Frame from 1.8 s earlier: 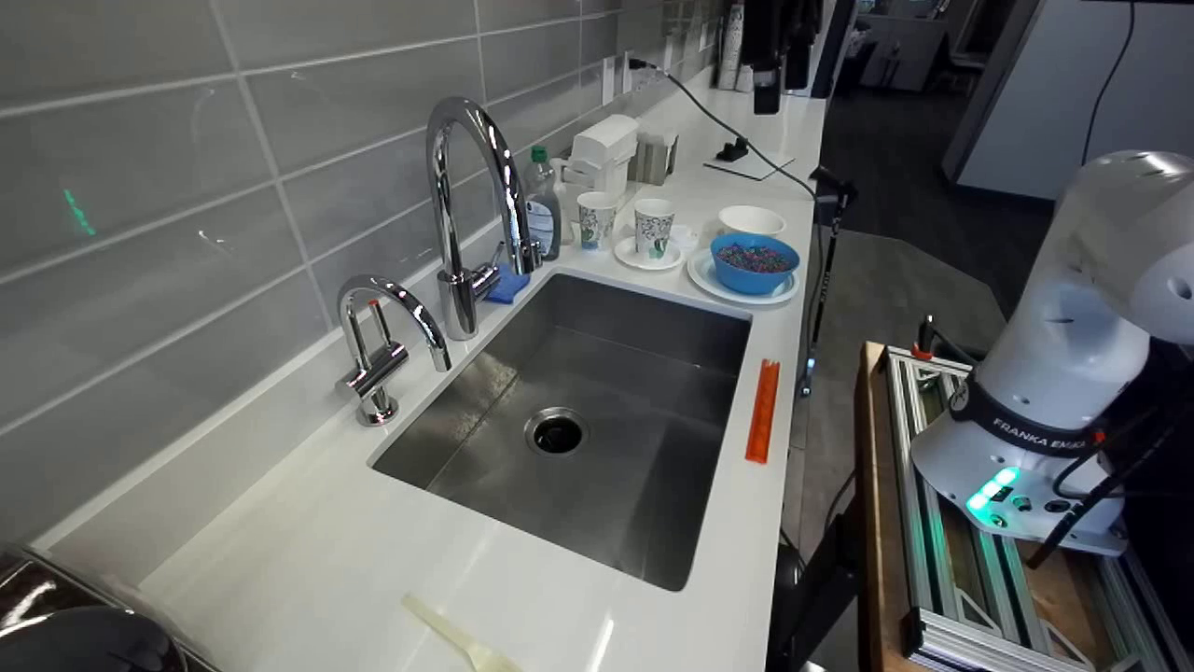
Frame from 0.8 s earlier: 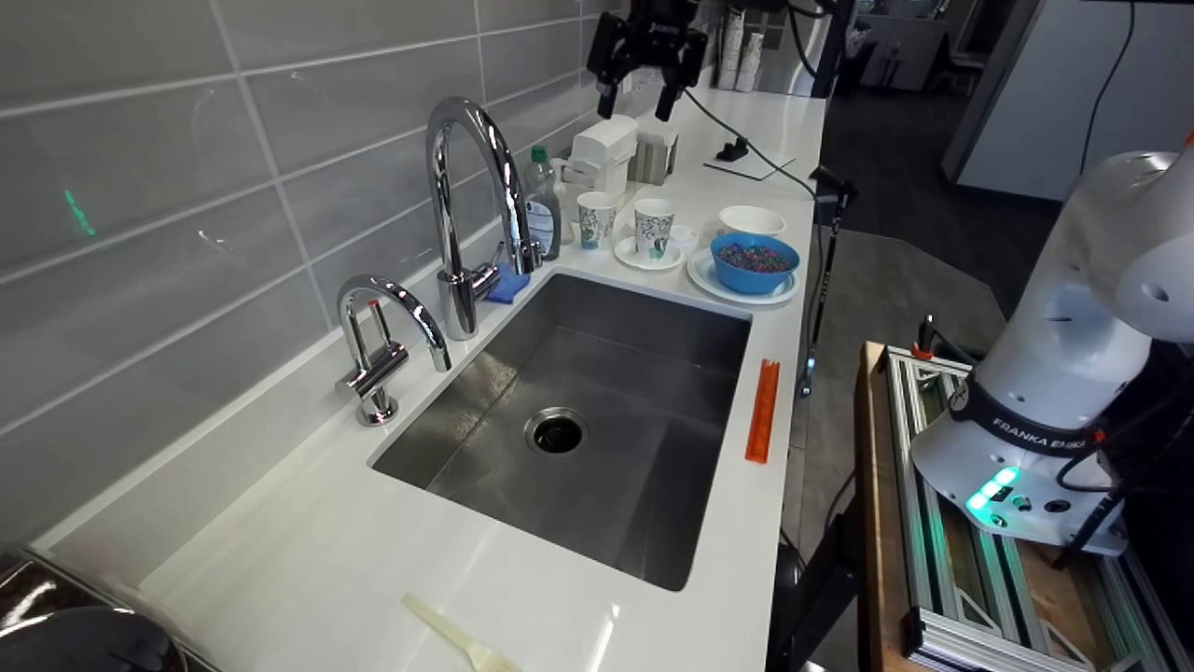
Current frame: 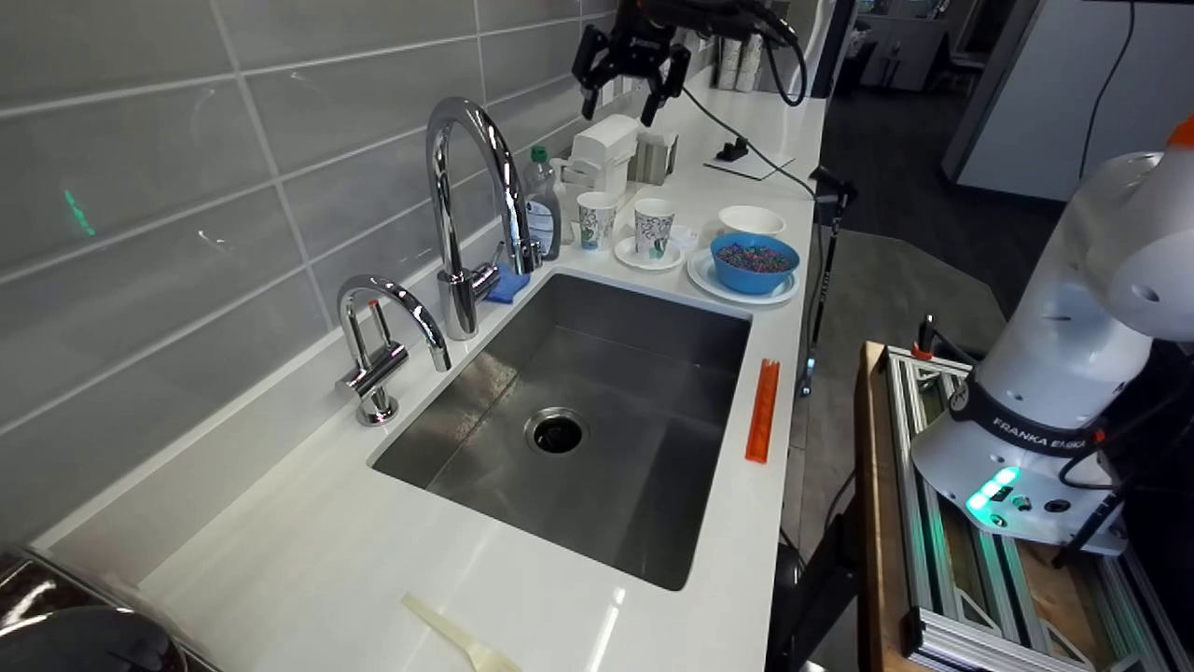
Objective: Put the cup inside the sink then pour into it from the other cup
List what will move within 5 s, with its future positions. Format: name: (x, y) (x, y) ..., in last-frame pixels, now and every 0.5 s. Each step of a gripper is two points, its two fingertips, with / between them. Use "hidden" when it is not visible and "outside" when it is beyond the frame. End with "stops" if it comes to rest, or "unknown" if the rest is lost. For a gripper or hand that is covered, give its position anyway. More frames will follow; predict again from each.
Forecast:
gripper: (644, 123)/(590, 117) (627, 128)/(579, 123) (625, 140)/(581, 140) (625, 139)/(581, 139) (626, 139)/(582, 139) (639, 123)/(600, 129) (638, 135)/(609, 151) (636, 137)/(607, 153) (634, 137)/(606, 153) (637, 157)/(610, 172) (638, 174)/(611, 188)

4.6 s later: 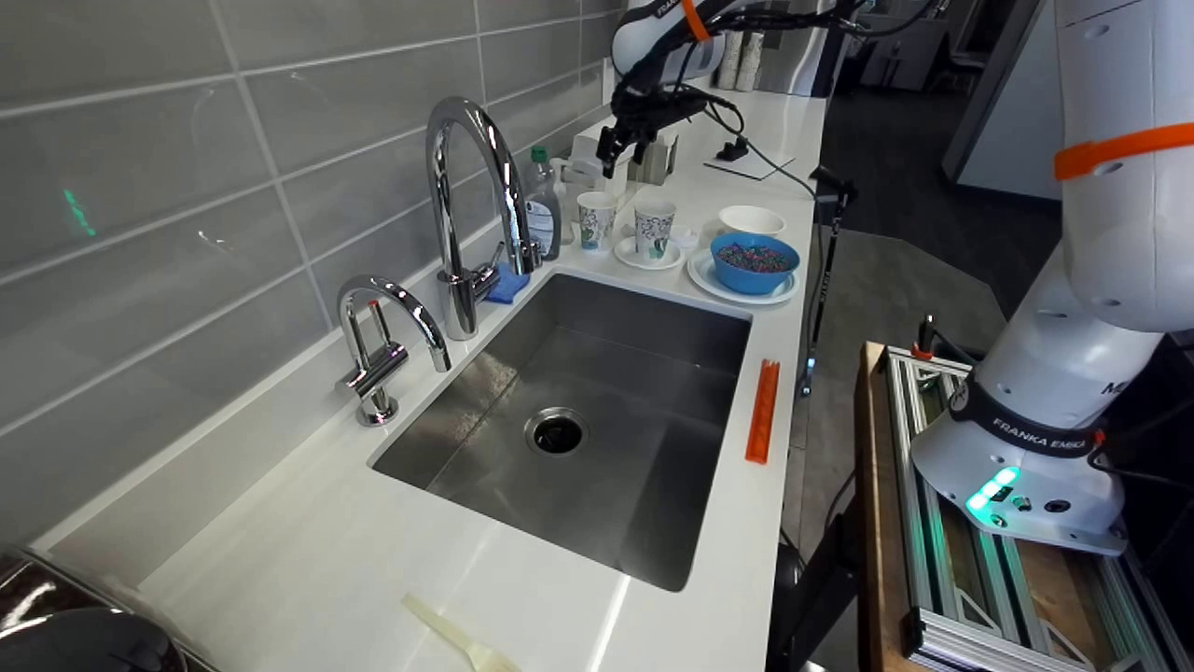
patterned paper cup: (597, 220) (597, 220) (597, 220) (597, 220) (600, 220) (598, 219) (594, 210) (591, 193) (580, 185) (579, 197) (579, 235)
gripper: (637, 162)/(610, 176) (638, 176)/(611, 191) (637, 190)/(610, 203) (632, 201)/(611, 209) (622, 207)/(617, 209) (614, 206)/(613, 206) (611, 198)/(610, 198) (608, 179)/(607, 180) (594, 165)/(593, 166) (592, 177)/(591, 178) (582, 210)/(581, 211)

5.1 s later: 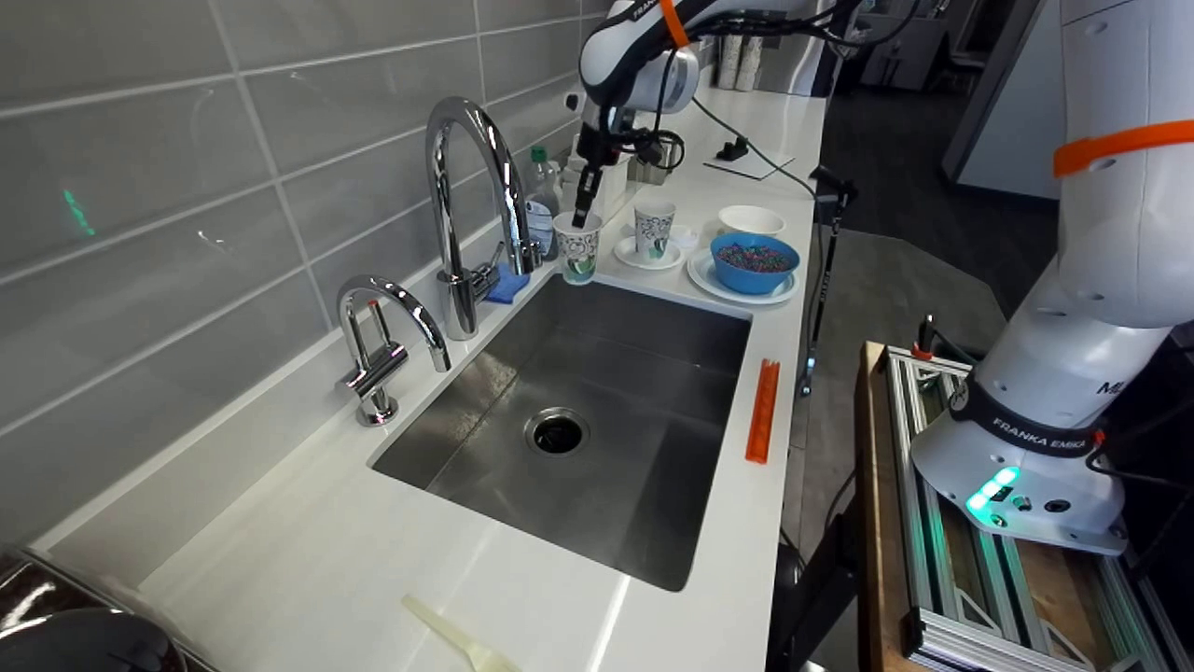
patterned paper cup: (578, 246) (580, 283) (573, 288) (565, 290) (558, 302) (560, 323) (572, 342) (578, 357) stops
gripper: (580, 225)/(579, 226) (579, 263)/(579, 263) (579, 260)/(579, 261) (566, 258)/(566, 258) (562, 281)/(562, 281) (557, 297)/(557, 298) (574, 324)/(574, 325) (582, 337)/(582, 338) (578, 340)/(578, 341) (580, 338)/(577, 343) (584, 330)/(574, 346)

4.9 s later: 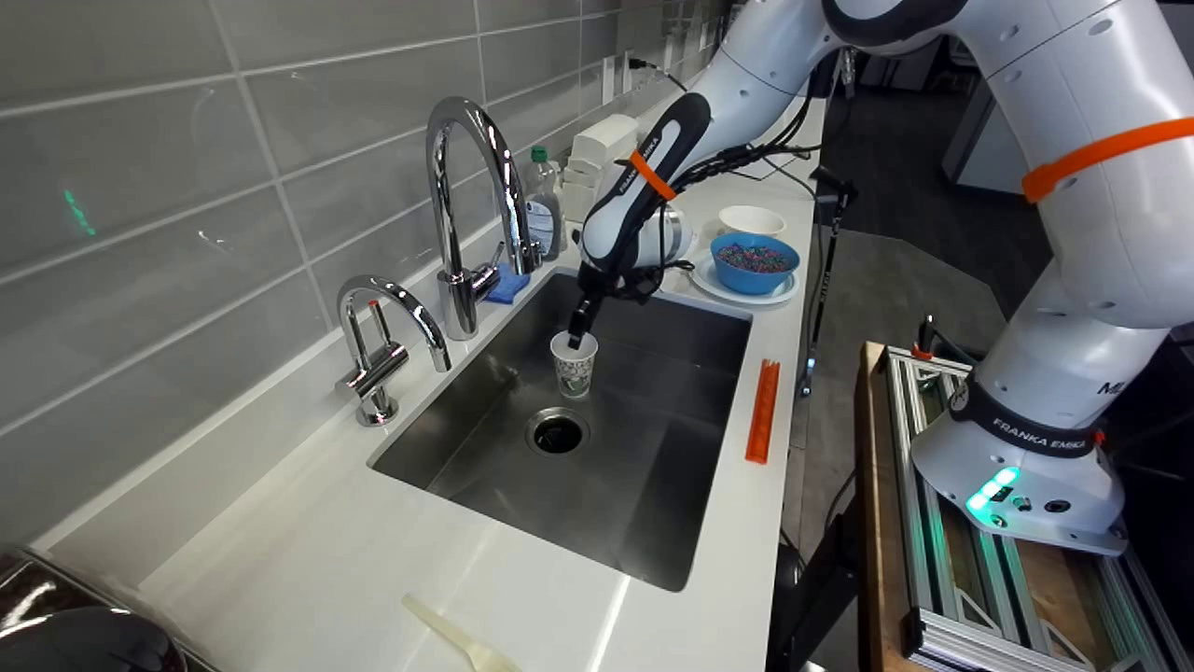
gripper: (584, 331)/(574, 347) (585, 320)/(572, 339) (590, 304)/(581, 318) (605, 263)/(593, 275) (627, 198)/(606, 213) (682, 165)/(656, 182) (698, 174)/(674, 192) (690, 184)/(666, 203) (686, 191)/(662, 209) (679, 199)/(662, 211) (660, 212)/(658, 214)

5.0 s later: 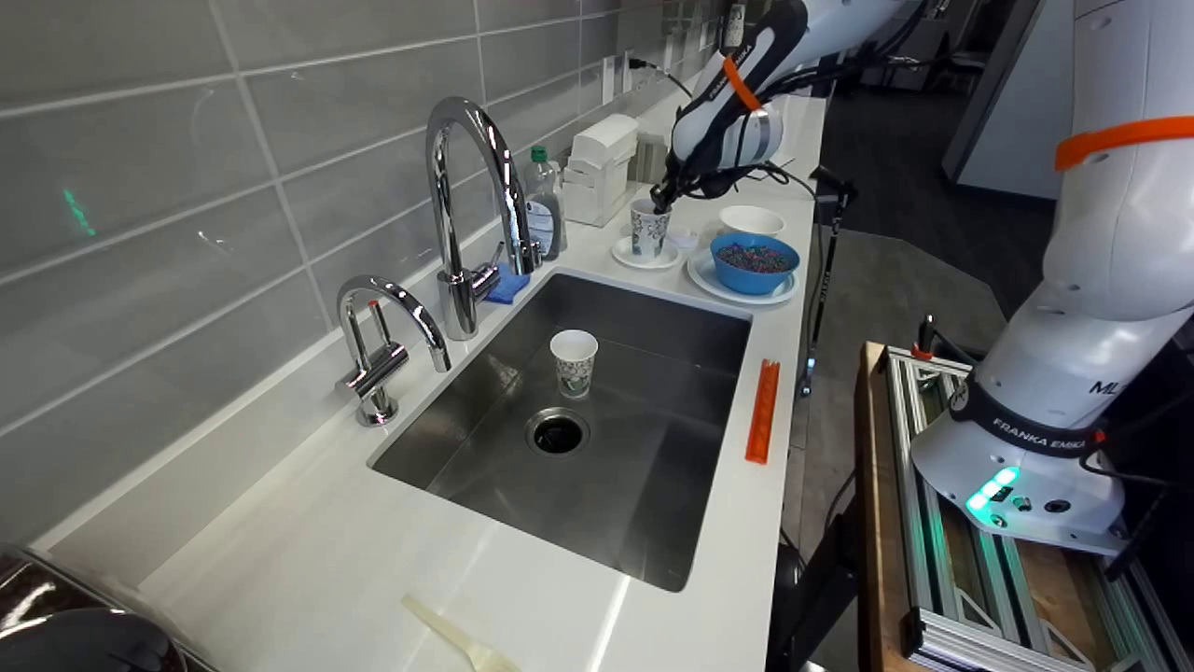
patterned paper cup: (649, 226) (634, 224) (608, 231) (613, 251) (618, 268) (621, 278) (621, 285) stops
gripper: (660, 212)/(658, 214) (641, 208)/(640, 209) (611, 211)/(610, 212) (608, 228)/(608, 229) (612, 249)/(613, 251) (611, 265)/(612, 266) (611, 274)/(611, 274) stops

